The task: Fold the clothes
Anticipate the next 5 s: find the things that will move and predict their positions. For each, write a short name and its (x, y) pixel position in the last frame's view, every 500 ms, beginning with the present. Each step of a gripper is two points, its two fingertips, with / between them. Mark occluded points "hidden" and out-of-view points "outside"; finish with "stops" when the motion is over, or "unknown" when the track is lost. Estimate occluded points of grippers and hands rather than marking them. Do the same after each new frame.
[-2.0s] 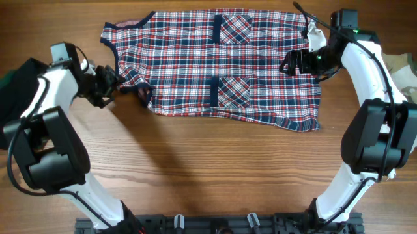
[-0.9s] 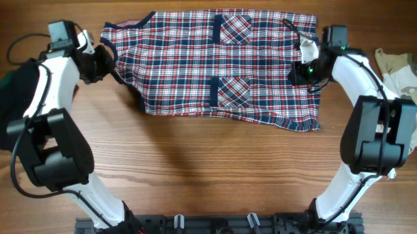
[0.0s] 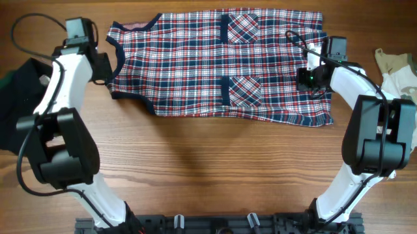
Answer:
robot's left gripper: (90, 74)/(100, 73) (92, 76)/(106, 69) (114, 86)/(114, 86) (90, 83)/(103, 79) (97, 61)/(119, 50) (135, 92)/(159, 81) (142, 85)/(166, 76) (142, 85)/(166, 75) (151, 94)/(166, 85) (152, 111)/(172, 99) (154, 114)/(173, 102)
robot's right gripper: (302, 82)/(302, 82) (302, 81)/(302, 81) (301, 82)/(302, 82) (301, 82)/(302, 82) (303, 60)/(333, 64) (318, 96)/(345, 112) (309, 111)/(330, 130) (308, 100)/(320, 113) (317, 110)/(318, 111) (319, 105)/(319, 106) (318, 105)/(318, 105)

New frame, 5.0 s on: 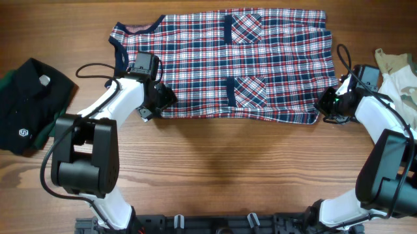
plaid sleeveless dress: (229, 66) (229, 66) (227, 62) (225, 56) (224, 53) stops
robot's left gripper: (154, 114)/(173, 102) (164, 106)/(164, 106) (160, 89)/(160, 89) (159, 80)/(159, 80) (158, 62)/(158, 62) (153, 64)/(160, 59) (144, 41)/(158, 35) (186, 65)/(186, 65) stops
robot's right gripper: (318, 105)/(318, 105) (318, 105)/(318, 105) (321, 100)/(322, 100) (333, 79)/(333, 79) (334, 64)/(334, 64) (322, 63)/(322, 63) (311, 45)/(329, 55) (314, 77)/(314, 77) (311, 78)/(311, 78) (311, 83)/(312, 83) (315, 80)/(315, 80)

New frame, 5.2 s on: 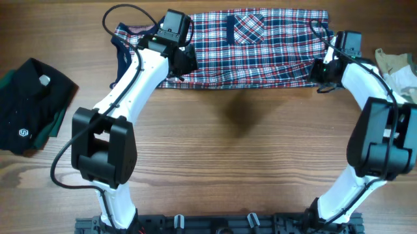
robot's left gripper: (186, 66)/(186, 66) (185, 69)/(186, 69) (184, 69)/(187, 68) (183, 69)/(189, 68) (176, 70)/(196, 66) (175, 70)/(197, 66) (175, 70)/(197, 66) (193, 82)/(193, 82) (191, 86)/(191, 86) (180, 87)/(193, 82) (179, 74)/(191, 64)
robot's right gripper: (315, 75)/(316, 76) (313, 71)/(321, 77) (316, 65)/(321, 71) (315, 65)/(321, 72) (313, 68)/(319, 76) (314, 66)/(314, 66) (312, 34)/(322, 49) (315, 62)/(316, 62) (308, 73)/(308, 74) stops

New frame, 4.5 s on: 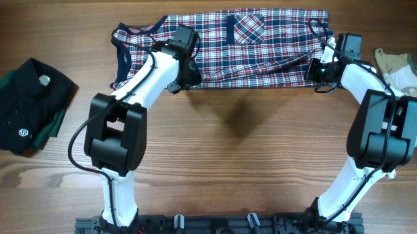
robot's left gripper: (180, 87)/(193, 82) (179, 74)/(191, 64) (180, 72)/(192, 61) (183, 71)/(189, 65) (171, 63)/(174, 59) (197, 51)/(197, 51) (248, 75)/(248, 75) (214, 59)/(215, 59) (138, 78)/(148, 74) (119, 106)/(135, 99) (120, 98)/(133, 92)

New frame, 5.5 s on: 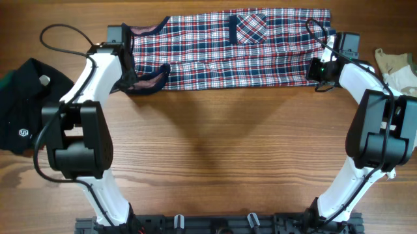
plaid sleeveless dress: (228, 51) (228, 50) (228, 49) (228, 48) (226, 49) (225, 50) (225, 51) (225, 51) (231, 54) (234, 71) (234, 71)
robot's left gripper: (117, 86)/(117, 86) (108, 74)/(108, 74) (104, 63)/(105, 63) (95, 71)/(109, 64) (85, 74)/(104, 65) (101, 70)/(116, 61) (169, 81)/(169, 81) (138, 74)/(141, 74) (126, 80)/(132, 78) (124, 105)/(127, 104) (111, 26)/(139, 12)
robot's right gripper: (312, 73)/(313, 73) (313, 73)/(313, 73) (313, 73)/(313, 73) (313, 73)/(313, 73) (313, 73)/(313, 73) (313, 73)/(313, 73) (313, 73)/(313, 73) (313, 73)/(313, 73) (317, 82)/(320, 82) (318, 104)/(323, 105) (330, 28)/(362, 35)

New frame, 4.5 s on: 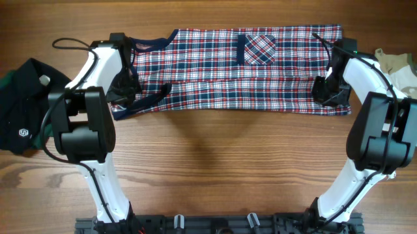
robot's left gripper: (124, 105)/(127, 104) (111, 26)/(139, 12) (141, 14)/(169, 10) (165, 19)/(191, 20) (168, 27)/(191, 28) (169, 33)/(177, 33) (172, 31)/(174, 32) (172, 30)/(172, 30) (167, 26)/(169, 26) (166, 29)/(189, 39) (176, 35)/(178, 36)
robot's right gripper: (318, 104)/(323, 105) (330, 28)/(362, 35) (337, 21)/(368, 29) (325, 24)/(353, 30) (317, 31)/(344, 35) (317, 35)/(339, 37) (318, 32)/(344, 33) (325, 32)/(329, 32) (328, 26)/(328, 26) stops

